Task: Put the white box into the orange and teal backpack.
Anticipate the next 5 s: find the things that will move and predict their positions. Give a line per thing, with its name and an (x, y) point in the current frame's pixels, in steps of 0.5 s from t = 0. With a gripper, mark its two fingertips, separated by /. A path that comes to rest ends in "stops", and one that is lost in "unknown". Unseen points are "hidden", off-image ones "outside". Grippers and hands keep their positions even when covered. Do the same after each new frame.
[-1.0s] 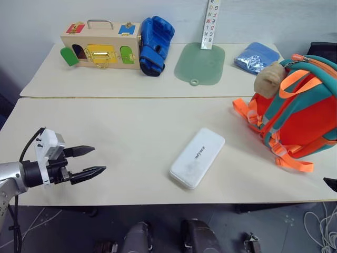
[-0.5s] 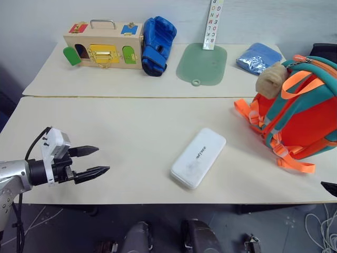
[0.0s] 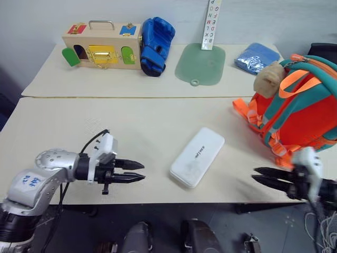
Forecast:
white box: (198, 158) (198, 157) (195, 156) (188, 154) (181, 155) (182, 152) (180, 144) (173, 127) (169, 119) (154, 102) (154, 71)
orange and teal backpack: (300, 108) (300, 108) (300, 108) (300, 108) (300, 108) (300, 108) (300, 108) (300, 108) (300, 108) (295, 108) (267, 123)
beige plush zipper charm: (271, 80) (271, 80) (271, 80) (271, 80) (271, 80) (271, 80) (271, 80) (271, 80) (271, 80) (264, 81) (233, 112)
left gripper: (145, 167)/(145, 177) (164, 185)/(164, 187) (171, 179)/(171, 181) (153, 154)/(152, 156) (139, 149)/(137, 150) (166, 148)/(162, 152) (175, 141)/(171, 145) (165, 127)/(162, 131) (162, 120)/(159, 124) (148, 105)/(145, 110) (147, 76)/(144, 82)
right gripper: (252, 176)/(254, 169) (226, 141)/(227, 140) (219, 137)/(220, 135) (221, 153)/(222, 151) (220, 159)/(220, 157) (217, 158)/(217, 156) (228, 157)/(233, 154) (259, 155)/(275, 149) (262, 124)/(284, 119) (259, 114)/(284, 108) (247, 149)/(269, 133)

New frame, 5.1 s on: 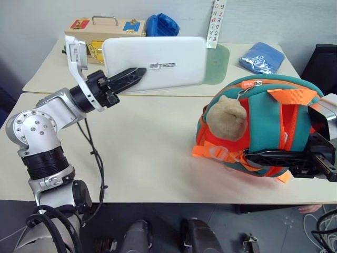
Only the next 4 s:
orange and teal backpack: (262, 125) (260, 126) (259, 126) (258, 126) (257, 124) (257, 125) (255, 127) (253, 127) (252, 127)
beige plush zipper charm: (227, 119) (224, 121) (221, 123) (218, 122) (216, 116) (209, 107) (185, 97) (175, 144) (177, 143)
left gripper: (146, 70)/(143, 77) (180, 84)/(177, 92) (210, 102)/(208, 112) (222, 111)/(222, 125) (194, 96)/(197, 121) (206, 96)/(208, 122) (179, 93)/(180, 102) (161, 138)/(163, 148) (131, 137)/(138, 152)
right gripper: (245, 156)/(266, 138) (241, 157)/(261, 140) (235, 157)/(255, 141) (229, 157)/(249, 141) (224, 154)/(244, 139) (224, 154)/(244, 139) (232, 158)/(251, 145) (245, 159)/(263, 146) (280, 171)/(293, 151)

